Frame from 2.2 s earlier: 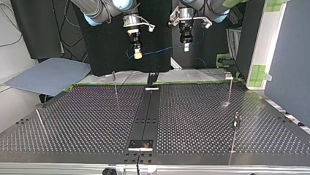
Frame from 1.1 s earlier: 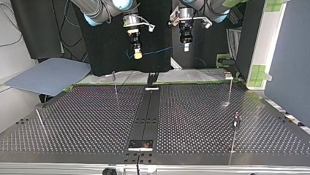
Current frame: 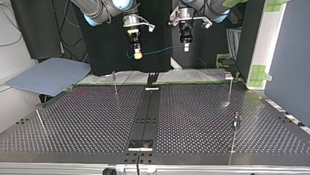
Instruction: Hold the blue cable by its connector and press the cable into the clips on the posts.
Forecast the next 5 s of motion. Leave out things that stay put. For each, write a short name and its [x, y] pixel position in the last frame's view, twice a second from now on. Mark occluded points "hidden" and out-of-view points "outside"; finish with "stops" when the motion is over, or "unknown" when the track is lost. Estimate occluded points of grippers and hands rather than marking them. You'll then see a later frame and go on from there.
blue cable: [175, 47] [175, 47] [175, 47] [176, 46] [177, 44] [178, 42] [179, 41] [181, 42] [182, 43] [184, 50] [186, 63]
robot's left gripper: [187, 50] [187, 50] [187, 50] [187, 50] [187, 50] [189, 44] [189, 44] [189, 44] [192, 45] [193, 55] [200, 66]
robot's right gripper: [139, 55] [139, 55] [139, 55] [139, 55] [139, 55] [139, 55] [141, 50] [140, 42] [144, 46] [150, 59] [151, 73]

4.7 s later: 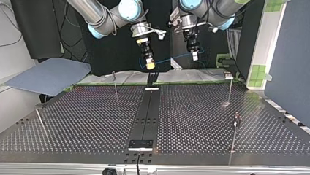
blue cable: [185, 55] [186, 68] [190, 77] [196, 84] [203, 91] [211, 100] [215, 105] [218, 108] [218, 111] [218, 114] [218, 117]
robot's left gripper: [195, 59] [202, 72] [216, 78] [230, 90] [236, 95] [250, 109] [260, 119] [260, 125] [259, 132] [256, 132] [258, 134]
robot's right gripper: [151, 64] [150, 79] [147, 93] [158, 95] [167, 102] [169, 106] [169, 106] [165, 108] [161, 112] [158, 115] [152, 122]

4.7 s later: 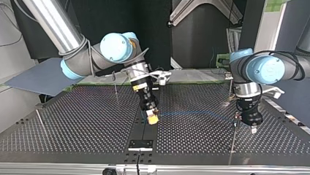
blue cable: [218, 116] [218, 117] [219, 119] [218, 120] stops
robot's left gripper: [255, 132] [261, 137] [256, 139] [255, 137] [251, 126] [242, 109] [243, 103] [250, 106] [238, 101] stops
robot's right gripper: [155, 117] [151, 126] [154, 127] stops

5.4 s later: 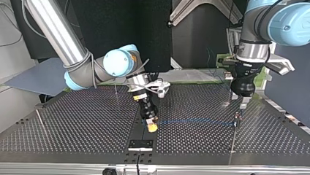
blue cable: [217, 121] [217, 121] [217, 120] [217, 120] [217, 120] [217, 120] [217, 122] [215, 118] [210, 114] [205, 107] [202, 97]
robot's left gripper: [240, 102] [229, 109] [219, 115] [215, 126] [219, 132] [219, 132] [221, 132] [216, 127] [201, 118] [183, 100] [172, 85]
robot's right gripper: [154, 125] [154, 125] [155, 125] [156, 124] [156, 124] [156, 124] [155, 124] [153, 119] [145, 108] [140, 101] [134, 95]

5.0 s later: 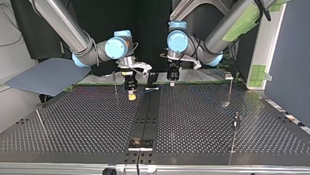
blue cable: [202, 97] [199, 92] [197, 90] [195, 86] [193, 85] [191, 85] [189, 83] [188, 84] [188, 83] [190, 80] [190, 81]
robot's left gripper: [172, 85] [165, 79] [165, 73] [162, 67] [156, 65] [147, 58] [139, 54] [131, 56] [130, 55] [127, 62] [122, 70]
robot's right gripper: [134, 95] [128, 86] [127, 70] [121, 58] [113, 53] [106, 54] [98, 60] [99, 62] [98, 65] [96, 68] [92, 73]

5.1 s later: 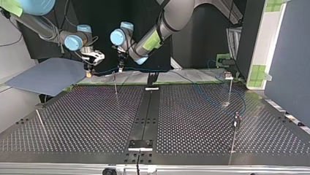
blue cable: [190, 81] [186, 89] [186, 91] [185, 91] [184, 93] [184, 90] [185, 90] [186, 91] [186, 93] [185, 95] [185, 96]
robot's left gripper: [121, 71] [119, 76] [122, 76] [118, 71] [108, 67] [116, 68] [119, 72] [120, 75] [123, 81] [125, 78] [127, 80]
robot's right gripper: [91, 73] [87, 77] [87, 77] [87, 78] [90, 78] stops

